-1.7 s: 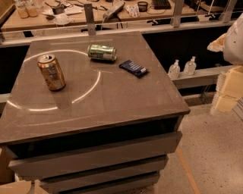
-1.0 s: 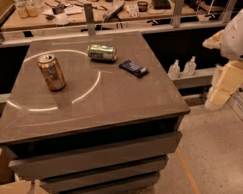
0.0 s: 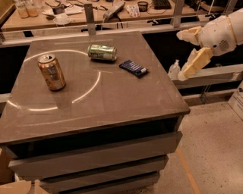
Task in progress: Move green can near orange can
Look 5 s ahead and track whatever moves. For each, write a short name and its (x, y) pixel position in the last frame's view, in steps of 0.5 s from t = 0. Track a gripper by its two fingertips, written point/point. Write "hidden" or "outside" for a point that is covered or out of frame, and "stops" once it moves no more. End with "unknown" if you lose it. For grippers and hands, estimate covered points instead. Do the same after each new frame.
robot gripper: (181, 77)/(178, 35) (174, 76)/(172, 34) (166, 74)/(166, 33) (147, 67)/(150, 31) (130, 63)/(137, 33) (118, 62)/(130, 34) (111, 64)/(124, 36) (108, 63)/(119, 38) (105, 58)/(111, 41) (105, 57)/(109, 44) (107, 56)/(109, 43)

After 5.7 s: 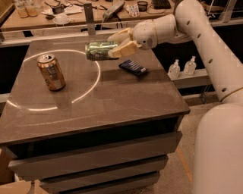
green soda can: (103, 51) (97, 59) (91, 65) (86, 70) (83, 72) (83, 74) (83, 74) stops
robot gripper: (110, 54)/(109, 39) (103, 61)/(103, 47) (98, 67)/(97, 53) (92, 71)/(92, 58) (89, 74)/(89, 61) (92, 80)/(92, 58) (96, 85)/(95, 55) (96, 86)/(96, 54) (95, 86)/(97, 54) (96, 87)/(98, 54) (98, 86)/(101, 53)

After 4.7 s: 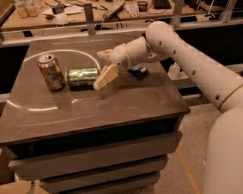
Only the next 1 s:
robot gripper: (96, 87)/(98, 54) (102, 85)/(107, 53) (112, 81)/(123, 50)

